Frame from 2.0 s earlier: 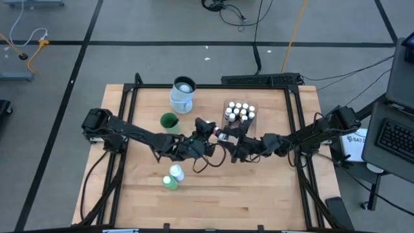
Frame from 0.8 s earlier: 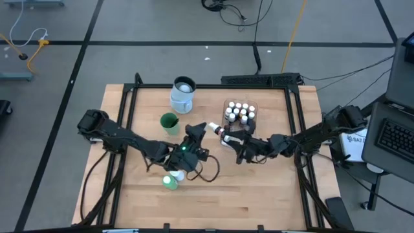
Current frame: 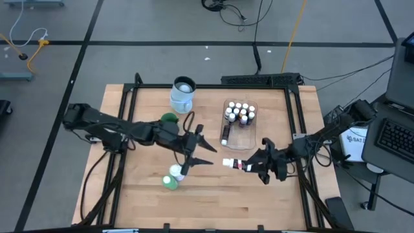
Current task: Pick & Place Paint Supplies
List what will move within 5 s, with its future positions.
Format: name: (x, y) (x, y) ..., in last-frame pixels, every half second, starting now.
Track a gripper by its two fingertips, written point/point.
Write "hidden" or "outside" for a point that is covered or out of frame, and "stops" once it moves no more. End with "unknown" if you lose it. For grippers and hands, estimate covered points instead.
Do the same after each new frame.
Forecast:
small dark paint bottle with white cap: (237, 164) (236, 163) (235, 161) (235, 162) (234, 159) (233, 156) (233, 156) (232, 155) (224, 151) (225, 138) hidden
robot's left gripper: (217, 152)/(213, 164) (227, 146)/(223, 164) (228, 149)/(223, 166) (228, 149)/(223, 165) (228, 148)/(224, 163) (228, 148)/(224, 161) (227, 150)/(225, 158) (226, 153)/(225, 158) (217, 153)/(215, 158) (214, 132)/(214, 137) (229, 123)/(229, 127)
robot's right gripper: (245, 168)/(246, 162) (245, 171)/(246, 166) (243, 167)/(243, 163) (242, 166)/(243, 161) (242, 166)/(243, 161) (240, 160)/(241, 155) (240, 160)/(241, 155) (239, 159)/(240, 154) (247, 151)/(251, 139) (249, 161)/(250, 153) (252, 157)/(252, 156)

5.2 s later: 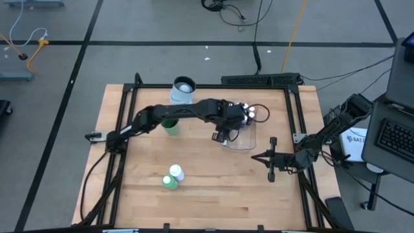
robot's left gripper: (228, 122)/(227, 126) (233, 121)/(231, 125) (230, 121)/(229, 124) (231, 118)/(230, 123) (232, 115)/(231, 120) (233, 116)/(232, 122) (234, 115)/(232, 123) (231, 110)/(229, 121) (187, 130)/(186, 134) (163, 141)/(163, 141) (160, 151)/(161, 151)
robot's right gripper: (252, 157)/(252, 157) (252, 157)/(252, 157) (252, 157)/(252, 157) (252, 158)/(252, 158) (252, 158)/(252, 158) (252, 158)/(252, 158) (252, 158)/(252, 158) (252, 158)/(252, 158) (252, 158)/(252, 158) (252, 157)/(252, 157) (261, 154)/(261, 154)

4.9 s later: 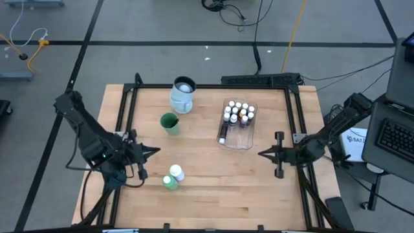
robot's left gripper: (161, 149)/(161, 149) (157, 144)/(157, 144) (159, 149)/(159, 150) (162, 160)/(162, 160) (175, 163)/(175, 170) (179, 166)/(180, 178) (179, 171)/(180, 181) (180, 166)/(180, 180) (171, 161)/(173, 175) (171, 159)/(173, 173) (172, 162)/(173, 168)
robot's right gripper: (258, 152)/(258, 152) (266, 140)/(266, 140) (263, 132)/(263, 132) (263, 134)/(263, 134) (262, 135)/(262, 135) (261, 136)/(261, 136) stops

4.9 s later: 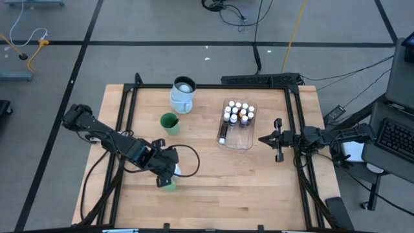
large white paint bottle: (175, 170) (180, 168) (204, 151) (229, 137) (235, 132) (235, 129) (236, 129) (237, 129) (237, 131) stops
robot's left gripper: (172, 161)/(173, 169) (177, 163)/(177, 168) (197, 144)/(197, 149) (224, 131)/(224, 136) (237, 117)/(238, 121) (235, 116)/(237, 120) (238, 120)/(239, 124) (238, 124)/(238, 130) (237, 121)/(238, 128) (183, 112)/(184, 116) (162, 144)/(163, 146)

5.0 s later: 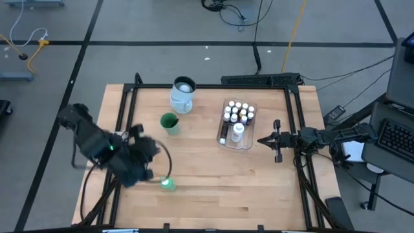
green paint bottle: (168, 184) (168, 184) (168, 184) (168, 183) (178, 180) (207, 150) (226, 138) (237, 133) (234, 134) stops
robot's left gripper: (162, 147)/(162, 149) (163, 171)/(164, 184) (166, 173)/(166, 188) (167, 175)/(167, 185) (172, 177)/(171, 182) (201, 137)/(201, 142) (234, 131)/(235, 136) (234, 127)/(234, 132) (232, 128)/(233, 133) (233, 132)/(233, 136) (233, 132)/(234, 138)

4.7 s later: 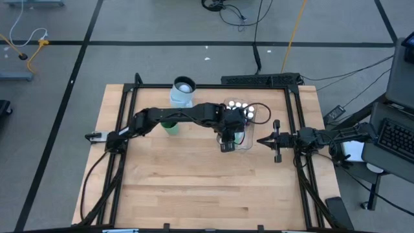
robot's left gripper: (233, 133)/(234, 137) (233, 129)/(234, 141) (209, 124)/(210, 140) (177, 140)/(177, 141) (173, 137)/(173, 137) (165, 127)/(165, 127) (162, 128)/(162, 128) (166, 129)/(166, 130) stops

